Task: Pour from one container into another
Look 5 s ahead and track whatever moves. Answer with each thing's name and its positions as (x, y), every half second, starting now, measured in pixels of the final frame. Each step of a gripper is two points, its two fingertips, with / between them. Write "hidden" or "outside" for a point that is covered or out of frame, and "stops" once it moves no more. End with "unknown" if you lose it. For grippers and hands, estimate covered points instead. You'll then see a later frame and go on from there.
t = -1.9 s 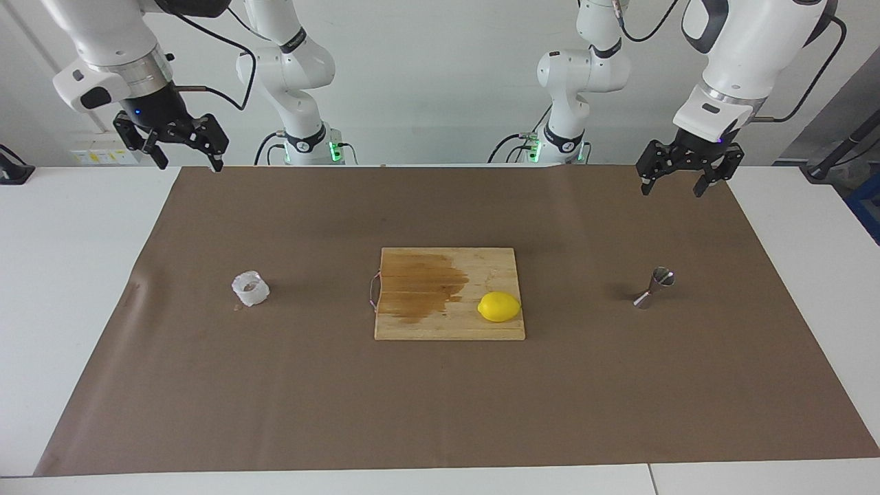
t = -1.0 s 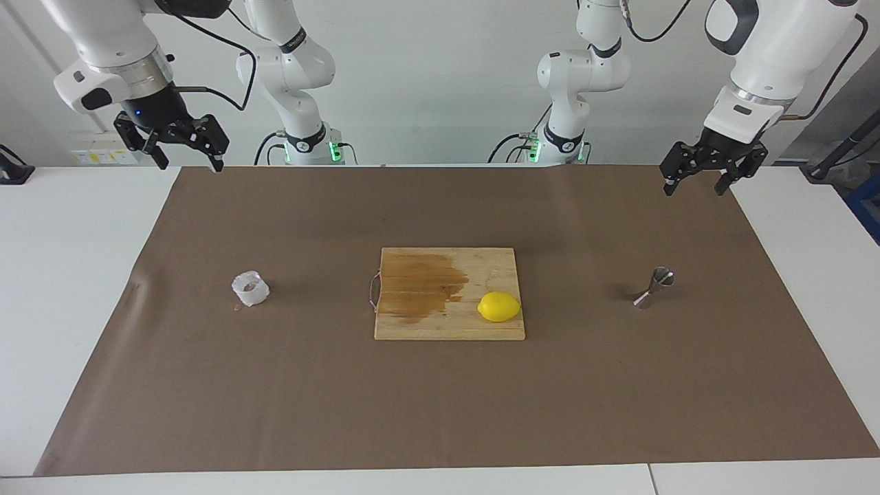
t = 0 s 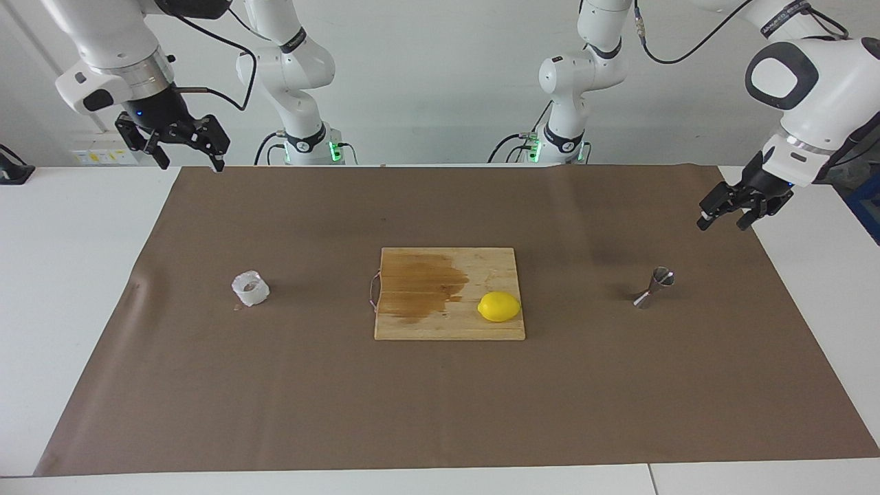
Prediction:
right gripper: (701, 228)/(743, 230) (697, 250)/(715, 254) (691, 260)/(698, 273) (681, 259)/(698, 284) (672, 264)/(699, 291) (663, 265)/(694, 294) (653, 265)/(683, 295) (649, 265)/(678, 296) (643, 264)/(671, 296) (640, 269)/(661, 294) (640, 271)/(658, 292)

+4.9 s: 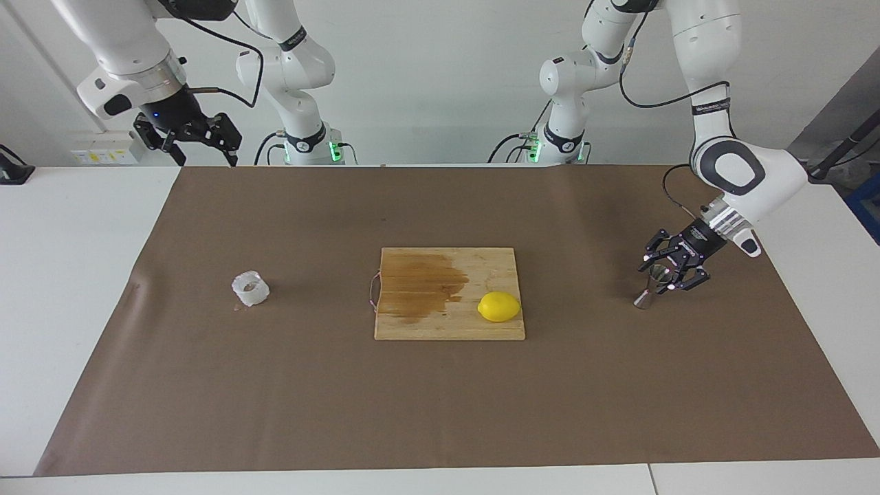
metal jigger: (652, 286) (650, 286) (649, 282) (650, 282) (648, 282) (614, 272) (563, 262) (511, 255) (479, 251) (460, 250) (455, 256)
left gripper: (181, 165)/(234, 165) (181, 165)/(234, 165) (181, 165)/(234, 165) (181, 165)/(234, 165) (181, 165)/(234, 165) (181, 165)/(234, 165) (179, 165)/(231, 166) (166, 173)/(220, 172) (157, 205)/(207, 189) (160, 246)/(202, 214) (183, 280)/(213, 242)
right gripper: (639, 271)/(659, 293) (642, 275)/(653, 290) (643, 275)/(652, 289) (645, 275)/(653, 289) (644, 275)/(652, 289) (612, 266)/(620, 281) (560, 255)/(568, 270) (507, 248)/(515, 262) (474, 245)/(484, 258) (453, 245)/(465, 257) (449, 251)/(461, 263)

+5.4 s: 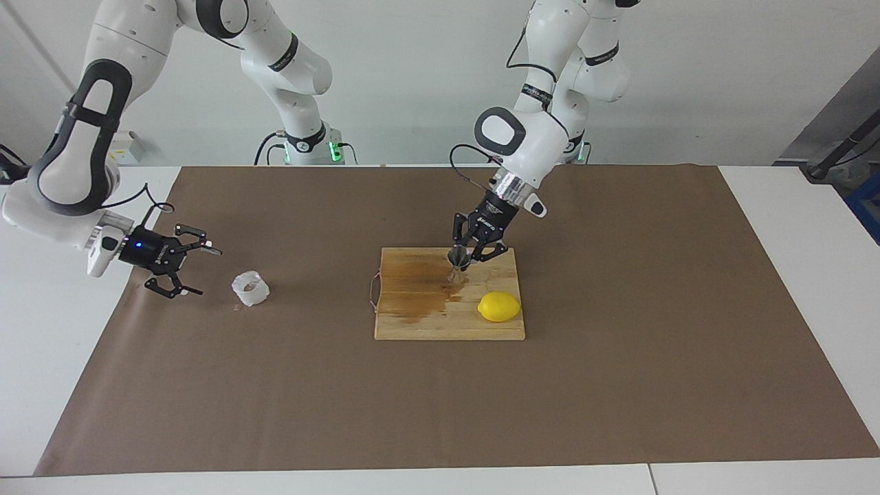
left gripper: (201, 293)/(221, 253) (218, 301)/(235, 260) (221, 304)/(238, 265) (229, 308)/(245, 270) (237, 310)/(252, 272) (238, 308)/(253, 268) (238, 305)/(253, 264) (235, 304)/(250, 265) (238, 305)/(253, 268) stops
right gripper: (451, 260)/(463, 271) (450, 269)/(463, 280) (447, 271)/(461, 282) (445, 272)/(459, 283) (444, 272)/(458, 283) (445, 273)/(459, 284) (445, 274)/(461, 286) (444, 274)/(464, 287) (441, 272)/(466, 289) (433, 265)/(462, 283) (426, 249)/(459, 268)

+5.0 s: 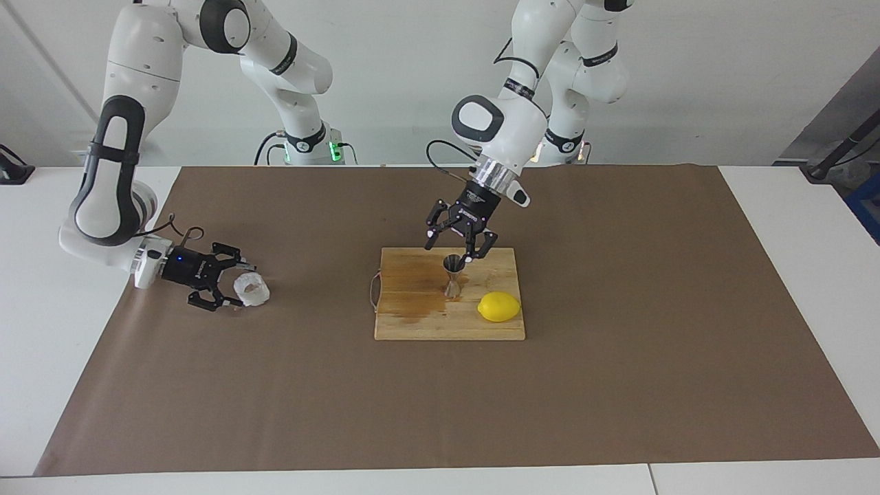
small translucent white cup: (252, 289) (256, 288) (260, 288) (281, 283) (316, 281) (360, 279) (400, 267) (422, 259) (431, 255) (431, 255) (435, 249)
left gripper: (243, 304)/(257, 269) (249, 302)/(260, 271) (256, 300)/(263, 273) (276, 295)/(283, 268) (310, 293)/(317, 265) (354, 292)/(363, 264) (397, 279)/(404, 252) (419, 270)/(426, 246) (428, 267)/(435, 243) (427, 266)/(435, 243) (430, 260)/(439, 238)
right gripper: (426, 249)/(459, 268) (462, 257)/(499, 274) (504, 271)/(544, 287) (538, 281)/(575, 295) (567, 288)/(599, 300) (594, 293)/(619, 302) (633, 294)/(653, 301) (678, 294)/(689, 300) (713, 290)/(713, 297) (743, 281)/(730, 291) (765, 272)/(742, 286)

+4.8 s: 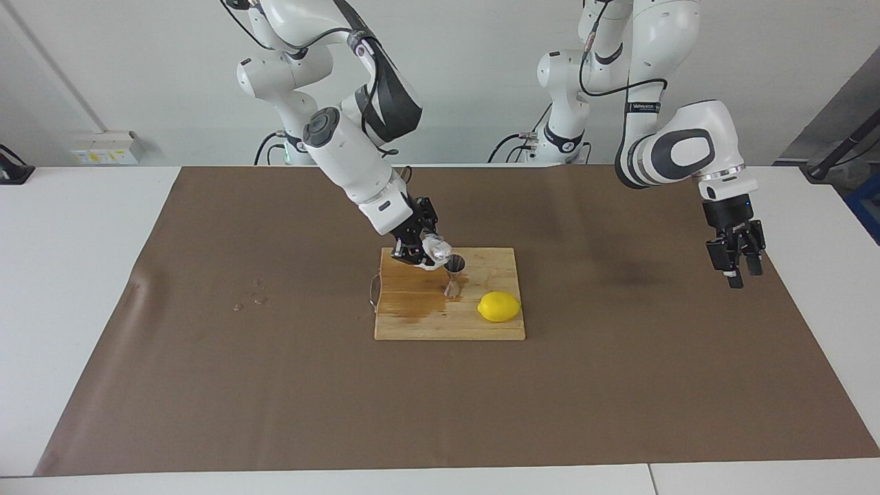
small translucent white cup: (435, 252) (435, 245) (431, 241) (431, 237) (427, 235) (426, 238) (437, 241) stops
right gripper: (758, 274)/(737, 287) (774, 270)/(748, 283) (789, 264)/(757, 278) (804, 258)/(768, 272) (818, 253)/(779, 267) (834, 249)/(794, 263) (876, 238)/(841, 254) (879, 230)/(872, 247) (879, 227)/(879, 245) stops

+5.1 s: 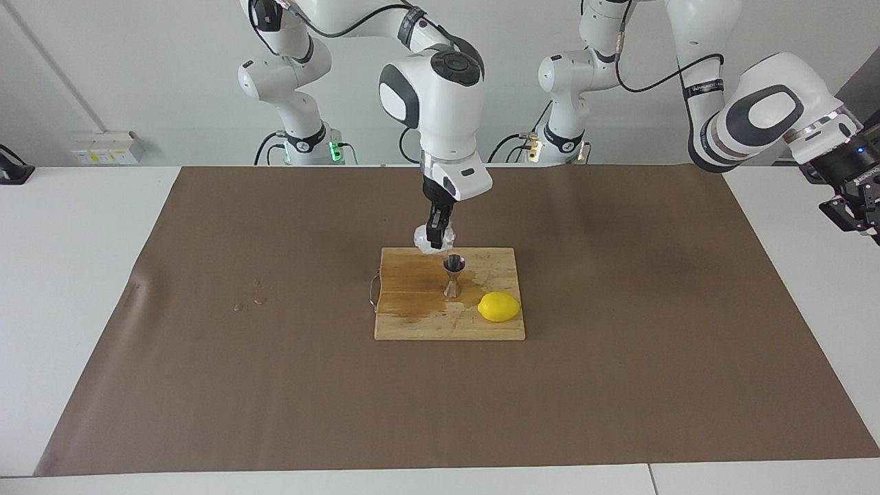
small translucent white cup: (433, 238) (437, 239) (441, 243) (435, 247) (385, 256) (287, 275) (225, 288) (220, 306) (230, 309) stops
left gripper: (437, 247)/(433, 228) (440, 249)/(437, 229) (442, 253)/(443, 233) (432, 258)/(440, 237) (379, 268)/(390, 244) (281, 289)/(292, 261) (219, 302)/(230, 275) (214, 317)/(224, 292) (223, 320)/(236, 292) (223, 320)/(242, 287) (201, 313)/(232, 272)
right gripper: (879, 234)/(879, 246) (879, 231)/(879, 245) (879, 219)/(879, 234) (879, 213)/(879, 229) (879, 212)/(879, 225) (879, 223)/(879, 228) (859, 241)/(873, 244) (800, 251)/(846, 254) (741, 234)/(790, 236) (685, 216)/(736, 218) (650, 205)/(701, 209)

